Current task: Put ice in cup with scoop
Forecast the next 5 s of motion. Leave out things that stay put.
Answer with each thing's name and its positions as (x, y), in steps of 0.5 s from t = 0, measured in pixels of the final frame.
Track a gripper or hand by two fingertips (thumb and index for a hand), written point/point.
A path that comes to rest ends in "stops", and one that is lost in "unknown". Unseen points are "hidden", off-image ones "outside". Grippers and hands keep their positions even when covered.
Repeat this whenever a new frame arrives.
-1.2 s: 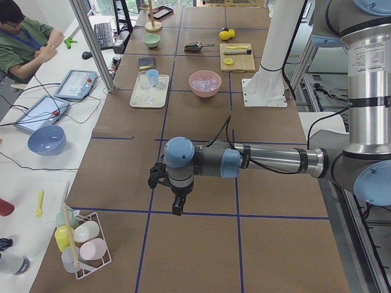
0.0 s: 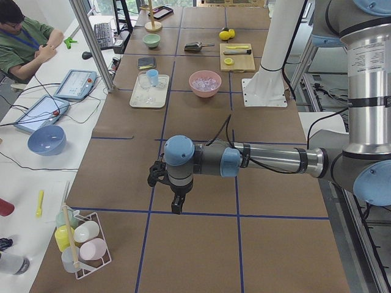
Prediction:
hand on the left: (50, 46)/(56, 50) (48, 43)/(54, 46) (46, 39)/(52, 43) (44, 36)/(50, 39) (22, 33)/(22, 33) (5, 31)/(1, 28) outside outside outside outside outside
robot's left gripper: (179, 210)/(186, 189) (175, 206)/(182, 185) (160, 194)/(170, 175) (144, 178)/(158, 161) (146, 156)/(163, 145) (162, 132)/(179, 128) (175, 112)/(190, 109) (187, 103)/(202, 101) (196, 99)/(210, 97) (201, 99)/(214, 98) (201, 98)/(215, 98)
robot's right gripper: (205, 7)/(203, 2) (204, 6)/(201, 1) (202, 6)/(200, 1) (200, 6)/(197, 1) (199, 9)/(196, 4) (197, 12)/(193, 8) (197, 13)/(193, 8) (197, 12)/(192, 7) (196, 13)/(193, 8) (198, 16)/(194, 11) (198, 22)/(196, 17)

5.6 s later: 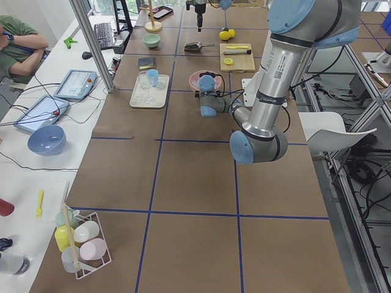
robot's right gripper: (201, 34)/(201, 29) (208, 44)/(207, 38) (213, 47)/(212, 41) (213, 49)/(213, 44) (214, 51)/(213, 46) (214, 51)/(214, 47) (214, 51)/(214, 49) (214, 50)/(214, 49) (212, 47)/(212, 46) (210, 45)/(209, 44) (208, 44)/(206, 43)

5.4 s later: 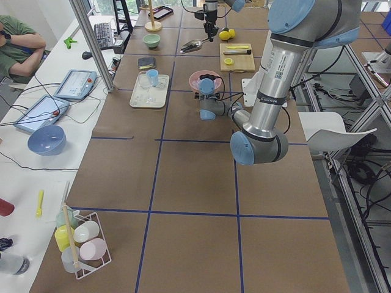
metal scoop: (195, 45) (199, 48) (203, 52) (207, 55) (209, 59) (211, 64) (211, 67) (210, 71) (208, 74) (206, 74) (203, 69)
robot's right gripper: (213, 44)/(211, 44) (219, 43)/(216, 42) (221, 42)/(219, 41) (223, 45)/(221, 43) (227, 49)/(224, 47) (227, 52)/(225, 50) (227, 55)/(224, 53) (223, 63)/(221, 61) (222, 66)/(220, 65) (222, 67)/(220, 65) (221, 63)/(218, 62)

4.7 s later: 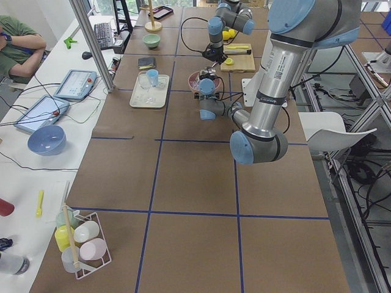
metal scoop: (206, 74) (201, 64) (193, 56) (177, 52) (166, 53) (158, 58) (159, 57) (160, 56) (162, 54) (163, 53) (164, 51)
robot's right gripper: (222, 66)/(219, 65) (220, 60)/(218, 59) (213, 51)/(211, 50) (200, 49)/(199, 47) (186, 52)/(185, 50) (181, 56)/(181, 54) (182, 54)/(181, 52) (183, 49)/(182, 47) (184, 46)/(183, 43) (184, 45)/(183, 43) (185, 41)/(183, 39)

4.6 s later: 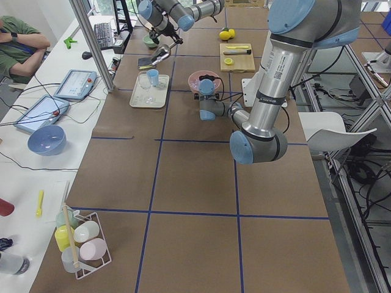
metal scoop: (163, 53) (164, 51) (165, 49) (172, 42) (178, 36) (183, 32) (185, 31) (186, 32) (186, 33) (188, 32) (191, 34)
robot's left gripper: (200, 98)/(214, 99) (200, 98)/(214, 98) (200, 98)/(214, 98) (200, 98)/(214, 98) (195, 97)/(209, 97) (182, 104)/(197, 102) (159, 117)/(175, 114) (140, 166)/(157, 157) (146, 206)/(159, 188) (166, 216)/(176, 195) (167, 215)/(176, 194)
robot's right gripper: (184, 45)/(183, 43) (185, 41)/(183, 38) (185, 40)/(183, 38) (188, 43)/(187, 41) (198, 34)/(197, 33) (205, 31)/(204, 29) (206, 32)/(205, 31) (206, 34)/(205, 32) (206, 34)/(205, 32) (207, 34)/(206, 33) (211, 38)/(210, 36)

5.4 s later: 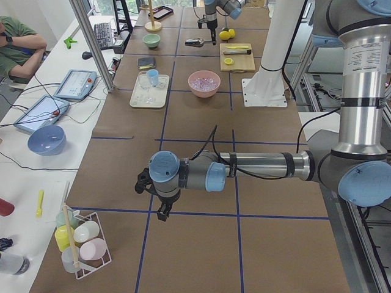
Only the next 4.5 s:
metal scoop: (197, 42) (200, 46) (201, 47) stops
robot's right gripper: (216, 47)/(216, 46) (219, 50)/(219, 49) (220, 52)/(220, 50) (220, 53)/(219, 48) (212, 45)/(211, 40) (204, 28)/(202, 22) (205, 11)/(203, 5) stops

